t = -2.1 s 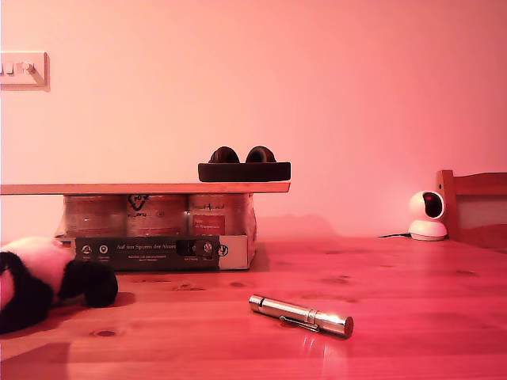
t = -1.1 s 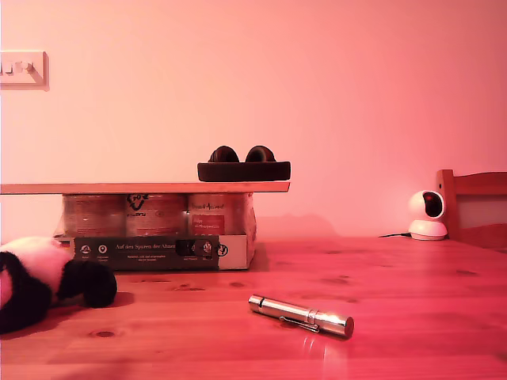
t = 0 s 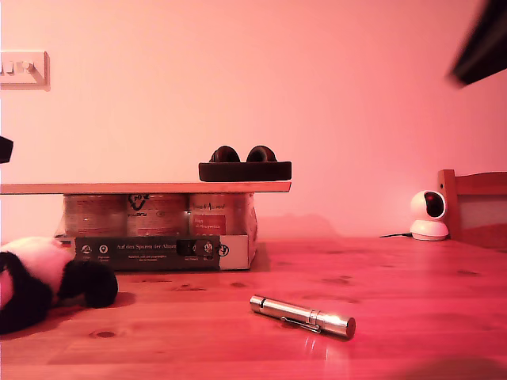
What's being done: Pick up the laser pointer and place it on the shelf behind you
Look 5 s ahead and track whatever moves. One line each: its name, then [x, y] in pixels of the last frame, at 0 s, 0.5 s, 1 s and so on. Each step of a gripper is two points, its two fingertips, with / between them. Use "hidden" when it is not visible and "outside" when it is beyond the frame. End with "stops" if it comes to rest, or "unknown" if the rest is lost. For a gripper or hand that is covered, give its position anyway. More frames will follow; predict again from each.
silver laser pointer: [302, 316] [302, 316] [302, 316] [302, 316] [303, 316] [304, 317] [304, 317] [290, 293] [256, 235] [200, 158] [166, 100]
right gripper: [452, 76]/[462, 84] [396, 127]/[422, 137] [345, 191]/[375, 196] [302, 242]/[332, 239] [272, 281]/[302, 274] [270, 318]/[298, 307] [274, 319]/[293, 309] [264, 297]/[277, 287] [234, 238]/[246, 229] [184, 153]/[196, 147] [150, 91]/[161, 87]

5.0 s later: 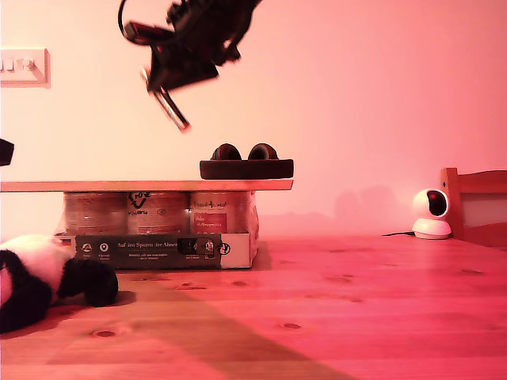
silver laser pointer: [166, 100] [165, 57] [157, 103] [154, 133] [160, 140] [166, 148] [166, 150] [160, 155] [142, 174] [144, 176] [147, 177]
right gripper: [150, 91]/[161, 87] [152, 47]/[161, 44] [145, 92]/[154, 90] [143, 122]/[153, 121] [149, 131]/[158, 129] [154, 140]/[164, 138] [154, 143]/[165, 141] [153, 140]/[167, 142] [158, 132]/[171, 134] [187, 112]/[196, 113] [216, 93]/[222, 93]

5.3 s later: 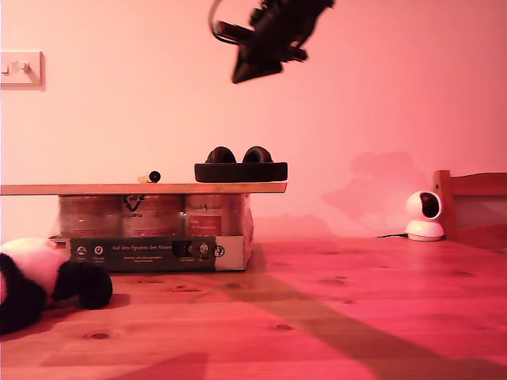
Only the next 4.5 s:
right gripper: [234, 82]/[237, 81] [237, 112]/[240, 111] [254, 131]/[258, 131] [285, 123]/[288, 124] [345, 63]/[349, 66] [425, 27]/[428, 31] [466, 9]/[470, 11] [483, 4]/[487, 6] [478, 13]/[482, 19] [475, 19]/[478, 27]

